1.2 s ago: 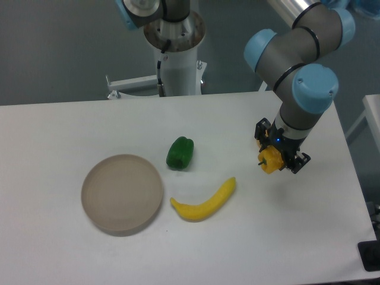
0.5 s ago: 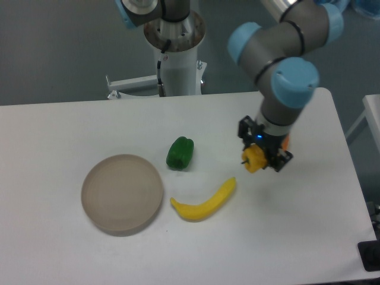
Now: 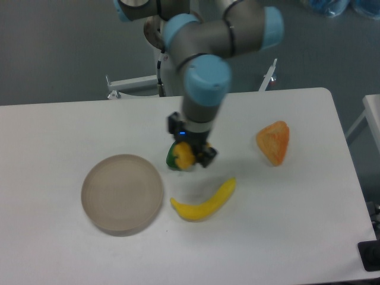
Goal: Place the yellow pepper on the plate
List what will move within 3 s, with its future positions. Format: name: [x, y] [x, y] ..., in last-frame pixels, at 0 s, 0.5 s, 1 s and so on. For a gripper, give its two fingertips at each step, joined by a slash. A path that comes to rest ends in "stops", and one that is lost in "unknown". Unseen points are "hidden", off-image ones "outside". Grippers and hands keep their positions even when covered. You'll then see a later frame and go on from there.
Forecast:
yellow pepper: [186, 154] [126, 166] [109, 175] stops
gripper: [182, 158]/[174, 150] [123, 163]/[114, 155] [120, 189]/[99, 169] [122, 187]/[99, 165] [185, 183]/[159, 163] [242, 166]/[217, 144] [263, 169]/[241, 145]

